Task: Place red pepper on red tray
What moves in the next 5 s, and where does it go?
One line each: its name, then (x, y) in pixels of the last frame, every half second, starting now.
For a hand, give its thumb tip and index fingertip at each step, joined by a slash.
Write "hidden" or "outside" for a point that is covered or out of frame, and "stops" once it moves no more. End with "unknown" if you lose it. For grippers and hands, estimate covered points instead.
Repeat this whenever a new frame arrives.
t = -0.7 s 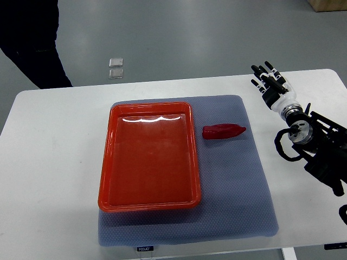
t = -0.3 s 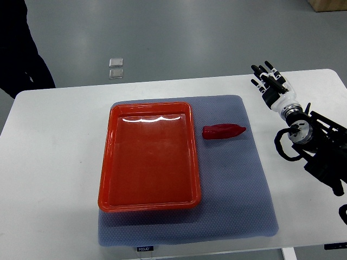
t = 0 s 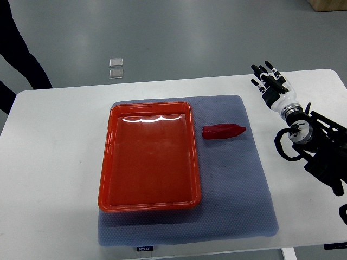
black and white robot hand: (252, 67)/(266, 62) (255, 64)/(270, 60) (257, 61)/(273, 57) (260, 45)/(278, 33) (242, 46)/(253, 15) (233, 94)/(217, 62) (233, 117)/(211, 88) (233, 131)/(211, 105) (233, 140)/(212, 116) (229, 141)/(213, 121) (225, 139)/(213, 126)

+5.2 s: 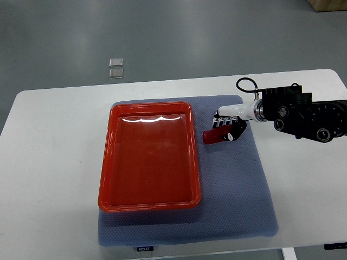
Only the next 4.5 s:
red pepper: (223, 134) (220, 115) (182, 108) (154, 136) (153, 146) (153, 142) stops
black and white robot hand: (224, 138)/(214, 127) (223, 120)/(211, 108) (187, 114)/(175, 101) (160, 141)/(147, 129) (159, 151)/(146, 140) (162, 154)/(142, 134) (165, 109)/(151, 76) (202, 73)/(206, 52) (229, 53)/(244, 44) (237, 57)/(249, 54)

